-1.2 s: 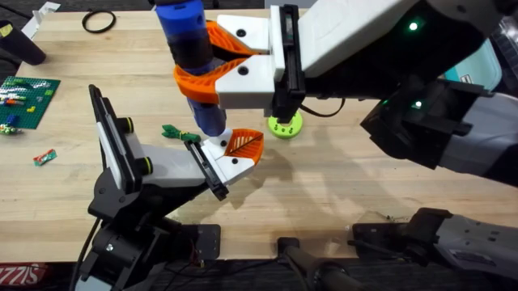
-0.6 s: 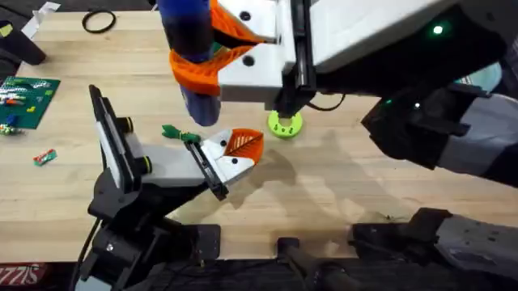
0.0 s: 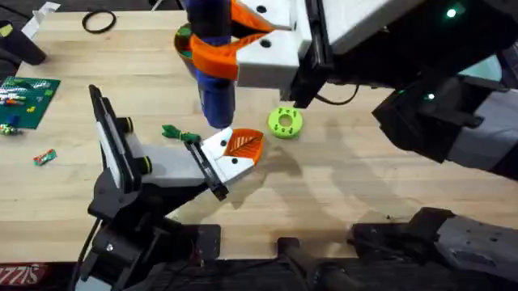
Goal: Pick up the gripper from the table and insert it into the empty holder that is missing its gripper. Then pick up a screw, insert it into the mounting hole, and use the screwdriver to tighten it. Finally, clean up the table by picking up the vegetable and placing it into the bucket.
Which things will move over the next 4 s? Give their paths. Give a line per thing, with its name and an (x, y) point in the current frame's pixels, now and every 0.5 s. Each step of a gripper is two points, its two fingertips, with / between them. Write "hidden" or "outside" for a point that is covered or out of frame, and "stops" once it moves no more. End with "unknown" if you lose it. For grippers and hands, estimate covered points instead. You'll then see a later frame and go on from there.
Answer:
blue electric screwdriver: (212, 47) (211, 56) (207, 60) (207, 60) (207, 62) (204, 63) (203, 64) (208, 56) (232, 23)
right gripper: (192, 41)/(202, 7) (191, 53)/(201, 21) (186, 59)/(196, 26) (186, 59)/(196, 26) (186, 63)/(195, 30) (184, 64)/(192, 32) (183, 66)/(191, 33) (188, 54)/(197, 25) (211, 6)/(227, 0)

